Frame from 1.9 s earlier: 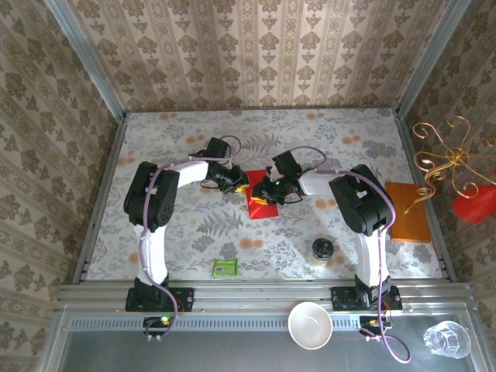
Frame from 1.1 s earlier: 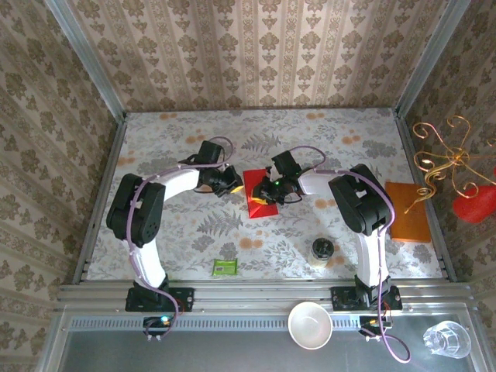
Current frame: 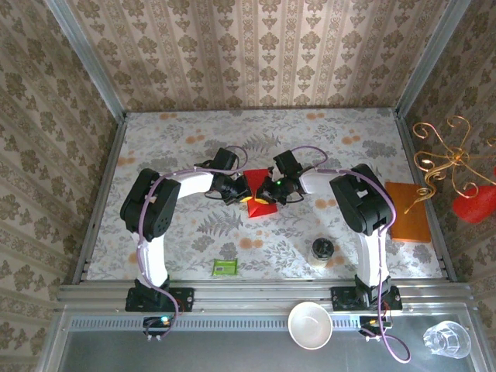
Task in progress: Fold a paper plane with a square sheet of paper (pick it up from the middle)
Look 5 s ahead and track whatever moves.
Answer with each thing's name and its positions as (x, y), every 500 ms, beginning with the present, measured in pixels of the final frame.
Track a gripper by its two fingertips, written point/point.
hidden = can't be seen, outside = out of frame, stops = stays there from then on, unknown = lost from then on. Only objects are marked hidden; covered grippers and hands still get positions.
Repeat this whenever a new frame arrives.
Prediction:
robot's left gripper: (249, 197)/(250, 197) (250, 198)/(250, 197) (250, 198)/(250, 197) (250, 198)/(251, 198) (251, 197)/(251, 197) (260, 204)/(260, 204) (262, 206)/(263, 205) (261, 207)/(261, 207) (259, 209)/(260, 208) (249, 219)/(249, 219) (252, 206)/(252, 206)
robot's right gripper: (257, 198)/(258, 198) (262, 196)/(263, 196) (283, 186)/(283, 186) (262, 191)/(262, 191) (264, 196)/(264, 197) stops

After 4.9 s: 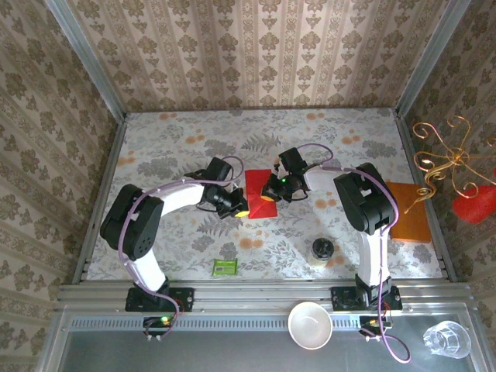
red sheet of paper: (260, 194) (260, 194) (262, 193) (263, 193) (264, 193) (265, 193) (265, 194) (265, 193) (265, 193) (264, 192) (257, 171)
robot's left gripper: (248, 212)/(248, 212) (253, 209)/(253, 209) (241, 216)/(242, 216) (251, 198)/(251, 198) (251, 197)/(251, 196) (251, 197)/(251, 196) (252, 197)/(252, 196) (252, 197)/(252, 196) (252, 197)/(252, 196) (248, 196)/(250, 195) (232, 171)/(243, 159)
robot's right gripper: (264, 197)/(264, 198) (264, 197)/(264, 197) (263, 197)/(264, 197) (262, 194)/(266, 196) (270, 193)/(277, 197) (270, 193)/(276, 197) (272, 194)/(277, 198) (269, 193)/(273, 197) (268, 194)/(271, 196) (268, 192)/(268, 193) (262, 169)/(262, 169)

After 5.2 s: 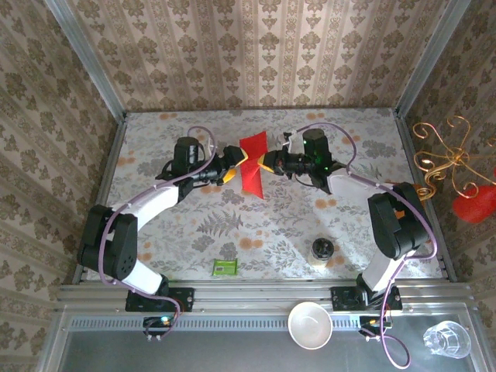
red sheet of paper: (253, 162) (253, 154) (254, 152) (250, 156) (237, 160) (231, 166) (235, 178) (243, 190) (247, 192) (251, 195) (255, 198)
robot's left gripper: (236, 170)/(247, 157) (246, 168)/(252, 156) (248, 162)/(251, 156) (247, 159)/(247, 158) (230, 159)/(231, 158) (225, 172)/(226, 172) (243, 187)/(247, 188) (230, 182)/(243, 178) (190, 197)/(209, 181) (193, 197)/(211, 181) (209, 200)/(228, 185)
robot's right gripper: (259, 161)/(259, 161) (259, 150)/(259, 150) (260, 149)/(261, 150) (263, 151)/(266, 156) (287, 160)/(293, 165) (294, 165)/(301, 169) (301, 170)/(307, 174) (282, 170)/(290, 174) (237, 192)/(246, 193) (241, 202)/(250, 202) (256, 207)/(265, 206)

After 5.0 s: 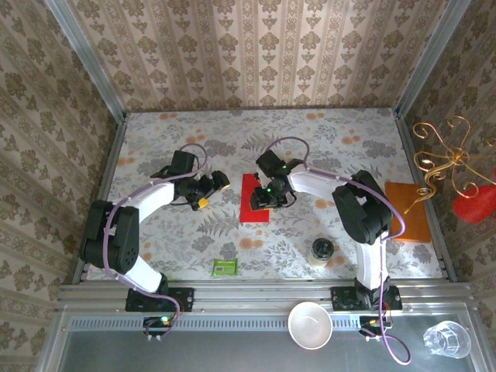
robot's left gripper: (209, 200)/(227, 185) (228, 204)/(241, 194) (236, 210)/(243, 206) (238, 213)/(246, 209) (240, 215)/(248, 211) (243, 214)/(251, 210) (241, 224)/(249, 220) (243, 220)/(252, 215) (246, 207)/(256, 199) (246, 200)/(252, 195) (246, 197)/(247, 196)
robot's right gripper: (256, 207)/(265, 206) (261, 194)/(268, 196) (263, 199)/(268, 201) stops

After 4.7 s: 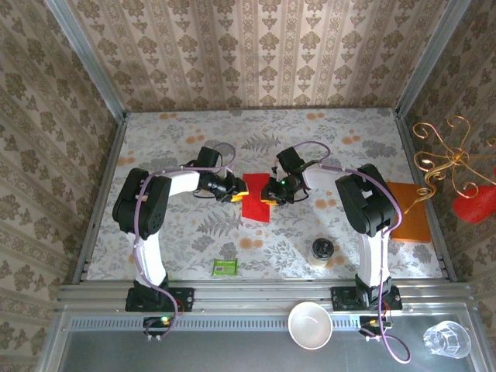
red sheet of paper: (256, 197) (255, 196) (255, 195) (255, 194) (255, 194) (254, 193) (252, 197) (248, 204) stops
robot's left gripper: (245, 196)/(249, 193) (246, 197)/(246, 196) (245, 193)/(245, 193) (245, 194)/(245, 194) (244, 195)/(245, 195) (242, 195)/(245, 193) (234, 182)/(239, 177) (244, 186)/(247, 184) (245, 191)/(246, 190) stops
robot's right gripper: (264, 199)/(269, 201) (263, 194)/(272, 196) (257, 198)/(271, 192) (246, 215)/(259, 203) (252, 207)/(260, 199) (254, 204)/(255, 203) (250, 210)/(251, 209) (246, 215)/(246, 215) (250, 215)/(251, 214) stops

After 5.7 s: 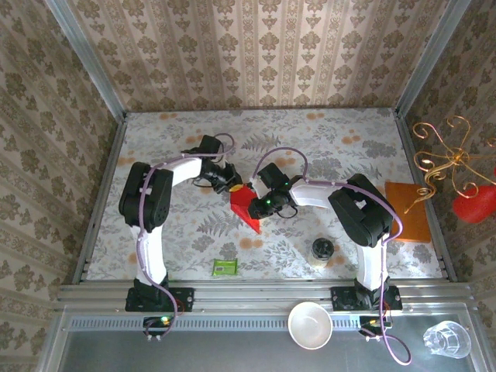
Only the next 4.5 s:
robot's left gripper: (241, 187)/(242, 186) (238, 192)/(238, 191) (238, 192)/(239, 192) (238, 192)/(239, 192) (239, 192)/(240, 192) (231, 191)/(234, 189) (241, 206)/(242, 205) (240, 211)/(241, 211) stops
robot's right gripper: (251, 214)/(253, 213) (250, 215)/(251, 215) (249, 214)/(250, 213) (248, 215)/(249, 215) (248, 217)/(249, 216) (249, 216)/(250, 216) (249, 216)/(250, 216) (249, 216)/(250, 216) (248, 216)/(250, 216) (257, 196)/(266, 196)

